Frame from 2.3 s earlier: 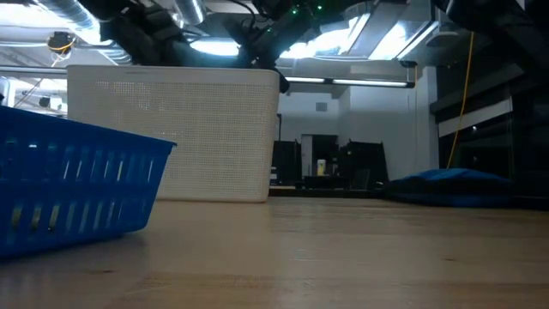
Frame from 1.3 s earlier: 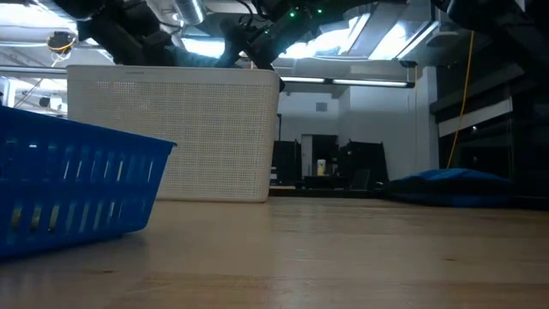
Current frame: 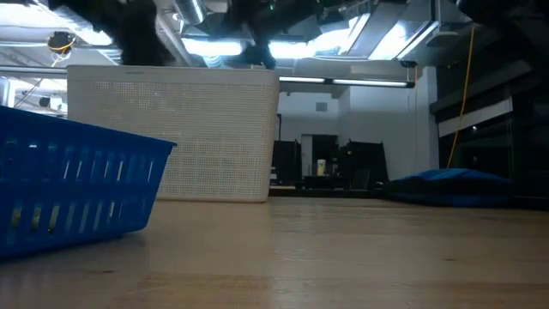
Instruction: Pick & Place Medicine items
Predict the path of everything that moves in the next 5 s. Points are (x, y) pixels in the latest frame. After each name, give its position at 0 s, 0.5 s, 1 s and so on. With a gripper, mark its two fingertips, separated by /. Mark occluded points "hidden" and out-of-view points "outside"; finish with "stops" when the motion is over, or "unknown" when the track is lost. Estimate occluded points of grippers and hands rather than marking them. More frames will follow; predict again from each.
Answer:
left gripper: (173, 64)/(148, 79) outside outside (123, 18)/(120, 22) (134, 34)/(138, 49) (127, 29)/(131, 50) (115, 19)/(117, 42) (105, 17)/(106, 43) (98, 26)/(97, 57) (91, 36)/(89, 71) (91, 44)/(88, 79)
right gripper: (233, 62)/(269, 69) outside outside outside outside outside outside (367, 5)/(376, 13) (367, 6)/(376, 14) (367, 7)/(377, 15) (374, 5)/(382, 22)

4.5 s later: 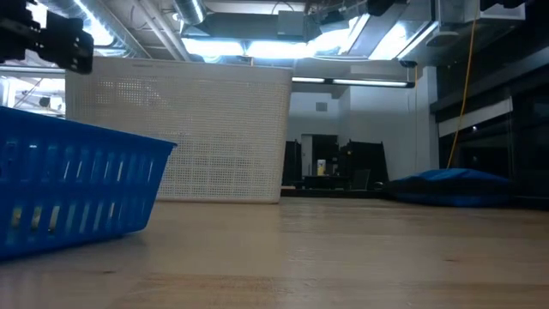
left gripper: (91, 36)/(89, 71) (91, 44)/(88, 79) stops
right gripper: (367, 7)/(377, 15) (374, 5)/(382, 22) (407, 10)/(412, 70) (442, 2)/(431, 58) (455, 10)/(452, 70) (424, 84)/(431, 110) stops

